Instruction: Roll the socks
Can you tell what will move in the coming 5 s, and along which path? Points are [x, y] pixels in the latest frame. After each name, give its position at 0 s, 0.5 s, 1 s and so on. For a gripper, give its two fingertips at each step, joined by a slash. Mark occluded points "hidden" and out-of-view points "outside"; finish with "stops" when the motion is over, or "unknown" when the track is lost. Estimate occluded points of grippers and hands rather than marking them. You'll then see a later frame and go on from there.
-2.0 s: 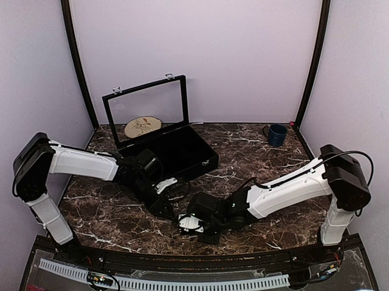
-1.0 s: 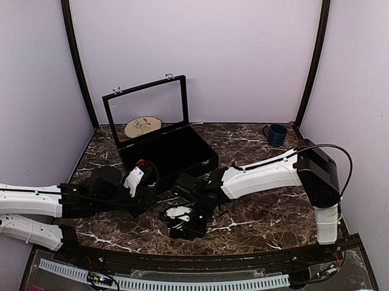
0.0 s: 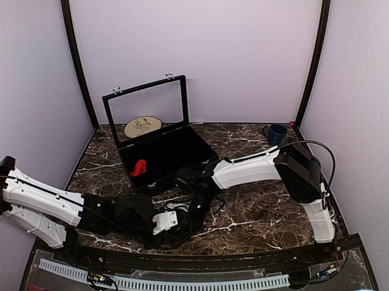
black sock with white stripes: [181, 230] [187, 229] [190, 227] [192, 225] [193, 226] [194, 226] [198, 225] [203, 224] [206, 222] [207, 220] [207, 218]
left gripper: [188, 231]/[187, 223] [194, 232]/[193, 224] [197, 230]/[196, 222] [199, 230]/[198, 222] [201, 230]/[201, 222] [202, 230]/[202, 222] [204, 230]/[205, 222] [208, 229]/[209, 222] [209, 228]/[212, 221] [209, 227]/[212, 220] [208, 225]/[212, 219]
right gripper: [185, 234]/[181, 229] [188, 233]/[184, 228] [191, 231]/[187, 227] [194, 229]/[189, 225] [196, 228]/[192, 224] [198, 227]/[193, 223] [203, 225]/[199, 221] [210, 223]/[206, 219] [215, 222]/[211, 217] stops

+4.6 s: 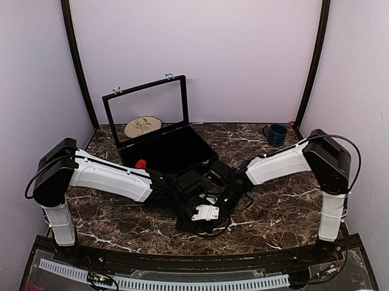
left gripper: [208, 226]/[212, 219] [208, 225]/[212, 218] [208, 223]/[212, 217] [208, 223]/[212, 217] [207, 221]/[211, 215] [203, 218]/[208, 212] [203, 218]/[208, 212] [203, 220]/[208, 214] [202, 221]/[206, 215] [201, 222]/[206, 217] [200, 224]/[204, 218]

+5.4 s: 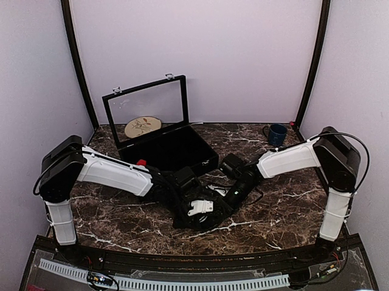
black sock with white stripes: [203, 219] [199, 215] [198, 215] [195, 218] [192, 220] [191, 221] [190, 221] hidden hidden [194, 223] [196, 222]
left gripper: [198, 225]/[202, 220] [191, 221]/[195, 218] [189, 221]/[193, 217] [185, 224]/[189, 221] [182, 225]/[187, 222] [181, 226]/[185, 222] [180, 226]/[184, 222] [179, 226]/[184, 222] [178, 221]/[183, 218] [177, 213]/[181, 210] [174, 209]/[178, 207]
right gripper: [222, 216]/[216, 212] [222, 221]/[216, 217] [230, 222]/[223, 218] [220, 227]/[216, 219] [200, 232]/[198, 221] [189, 233]/[188, 222] [185, 233]/[186, 222] [185, 231]/[185, 221] [187, 230]/[187, 222] [191, 227]/[190, 222] [196, 225]/[194, 220]

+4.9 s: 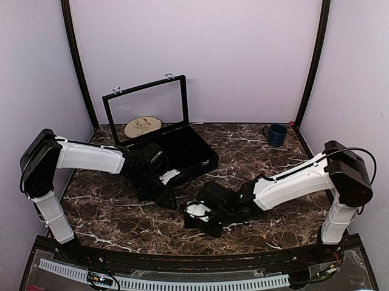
black sock with white stripes: [195, 222] [198, 221] [199, 218] [199, 218] [202, 218] [203, 219] [205, 220] [205, 220] [203, 220] [199, 219] [195, 220]
left gripper: [175, 210]/[179, 207] [171, 208]/[174, 205] [181, 221]/[183, 217] [191, 223]/[192, 216] [201, 223]/[202, 215] [203, 224]/[204, 216] [204, 226]/[206, 218] [204, 226]/[206, 219] [199, 226]/[203, 219] [191, 224]/[195, 219] [187, 224]/[191, 220]
right gripper: [194, 226]/[193, 220] [202, 225]/[199, 219] [204, 223]/[200, 218] [204, 222]/[201, 217] [207, 221]/[203, 216] [208, 220]/[204, 215] [208, 220]/[204, 215] [209, 220]/[204, 215] [210, 219]/[205, 214] [213, 216]/[208, 211] [217, 214]/[211, 210]

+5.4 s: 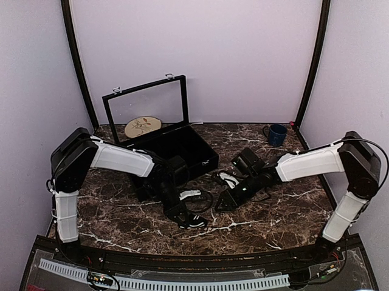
black sock with white stripes: [193, 221] [191, 222] [188, 222] [185, 223] [185, 223] [184, 223] [184, 224] [184, 223] [185, 221] [169, 197] [144, 164]
left gripper: [184, 224]/[188, 221] [181, 224]/[185, 221] [180, 224]/[184, 221] [177, 223]/[184, 220] [175, 222]/[185, 218] [175, 222]/[186, 217] [174, 221]/[186, 217] [170, 220]/[182, 214] [164, 202]/[172, 196] [144, 178]/[149, 172] [126, 170]/[129, 164]
right gripper: [220, 212]/[215, 209] [216, 220]/[211, 214] [198, 229]/[196, 219] [186, 230]/[187, 219] [183, 230]/[184, 219] [181, 229]/[182, 220] [182, 228]/[182, 222] [183, 226]/[183, 220] [185, 224]/[185, 218] [171, 201]/[170, 195] [147, 169]/[146, 163]

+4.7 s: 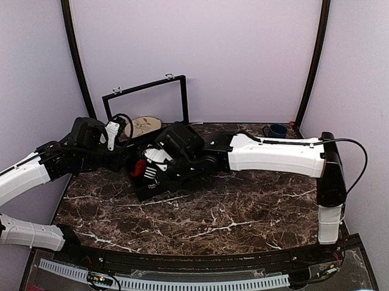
black sock with white stripes: [151, 173] [146, 160] [153, 162] [160, 166] [163, 168] [165, 173] [164, 175] [162, 174] [162, 173] [163, 177] [163, 183]
black box with glass lid: [163, 145] [163, 145] [163, 145] [163, 145] [163, 147] [164, 150] [165, 151] [165, 151] [165, 151] [166, 154] [168, 158]
red rolled sock: [139, 168] [139, 168] [139, 168] [139, 168] [140, 170] [141, 174] [142, 175] [142, 175] [142, 175] [142, 178] [143, 183]
left gripper: [128, 165]/[131, 159] [124, 177]/[127, 171] [126, 183]/[128, 176] [130, 186]/[132, 179] [128, 191]/[131, 184] [126, 194]/[128, 187] [126, 194]/[128, 187] [128, 189]/[130, 182] [132, 184]/[133, 178] [134, 188]/[136, 182] [131, 192]/[134, 185]
right gripper: [153, 178]/[153, 172] [149, 165]/[148, 159] [155, 166]/[154, 161] [163, 170]/[160, 165] [166, 173]/[163, 168] [169, 177]/[166, 172] [167, 179]/[165, 173] [166, 179]/[163, 173] [166, 178]/[162, 172] [166, 181]/[163, 175] [167, 187]/[163, 181]

